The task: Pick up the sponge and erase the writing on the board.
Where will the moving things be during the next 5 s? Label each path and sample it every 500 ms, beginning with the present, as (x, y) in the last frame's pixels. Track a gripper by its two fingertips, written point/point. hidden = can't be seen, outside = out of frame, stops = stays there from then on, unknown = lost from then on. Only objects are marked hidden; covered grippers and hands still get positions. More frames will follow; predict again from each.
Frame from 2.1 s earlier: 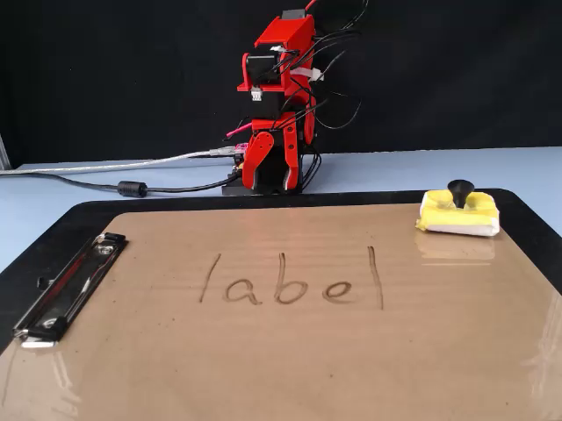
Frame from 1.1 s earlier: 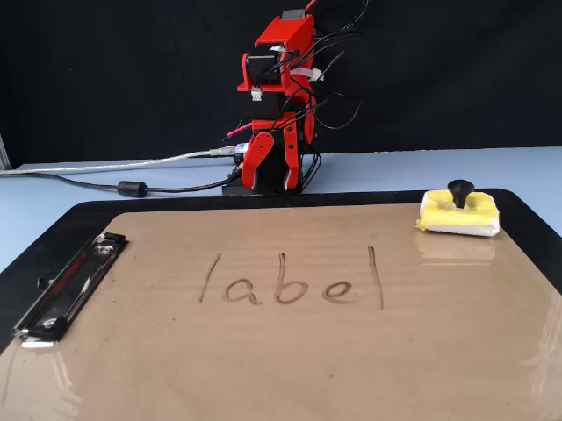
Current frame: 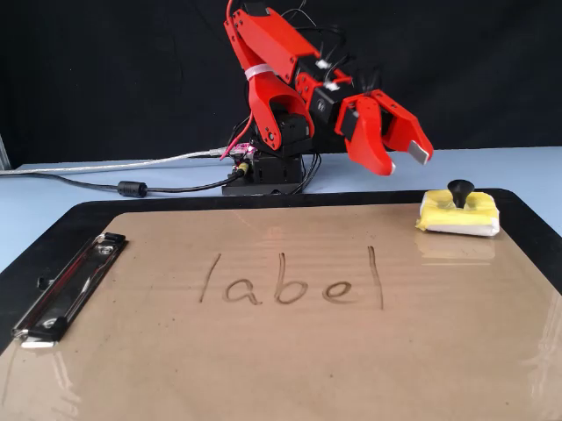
yellow sponge with black knob: (458, 212) (458, 212) (458, 212) (459, 213) (393, 225) (326, 237) (284, 243) (259, 246) (233, 248) (228, 242) (227, 252)
red robot gripper: (390, 173)/(425, 162) (471, 173)/(490, 154) (466, 194)/(482, 181) (469, 214)/(485, 203) (392, 225)/(413, 219) (316, 237)/(341, 235) (268, 242)/(293, 243) (239, 244)/(260, 246) (211, 247)/(227, 249) (204, 239)/(218, 242) (203, 250)/(217, 252)

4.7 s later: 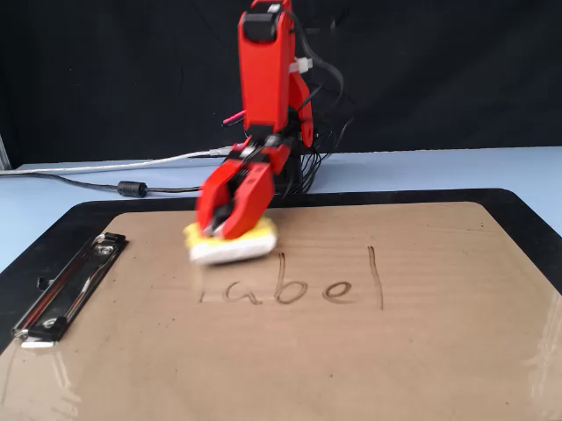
yellow sponge with black knob: (231, 237) (225, 261) (241, 270) (258, 278) (274, 287) (287, 263) (299, 262) (310, 252) (322, 238) (335, 235) (346, 232)
red robot gripper: (207, 233)/(221, 236) (200, 261)/(214, 263) (219, 272)/(234, 273) (238, 283)/(254, 284) (257, 294)/(274, 294) (272, 269)/(288, 268) (286, 268)/(304, 267) (300, 260)/(317, 259) (316, 247)/(331, 246) (332, 242)/(348, 240) (346, 237)/(361, 235)

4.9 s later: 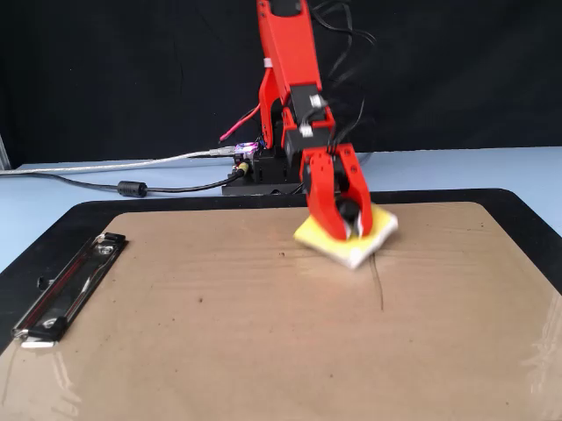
yellow sponge with black knob: (346, 232) (345, 231) (345, 230) (347, 227) (354, 222) (371, 249) (376, 278) (376, 302) (307, 249) (279, 227) (249, 244)
red robot gripper: (346, 238)/(361, 235) (346, 236)/(361, 234) (346, 235)/(361, 232) (350, 232)/(365, 229) (360, 227)/(374, 223) (379, 254)/(394, 250) (380, 284)/(398, 279) (378, 310)/(397, 306) (301, 255)/(317, 255) (269, 231)/(283, 233) (231, 247)/(247, 250)

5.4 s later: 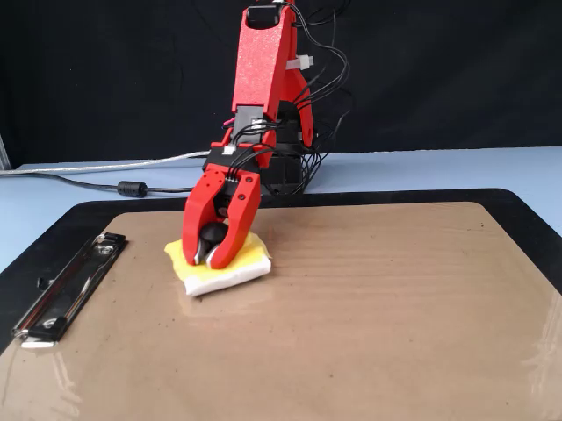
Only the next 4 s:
yellow sponge with black knob: (219, 261) (198, 274) (355, 241) (391, 229) (426, 216) (448, 209) stops
red robot gripper: (195, 263)/(211, 267) (173, 273)/(189, 276) (357, 249)/(372, 246) (406, 233)/(424, 223) (456, 216)/(476, 201) (421, 210)/(447, 198) (260, 219)/(299, 223) (259, 201)/(294, 199) (257, 200)/(294, 199)

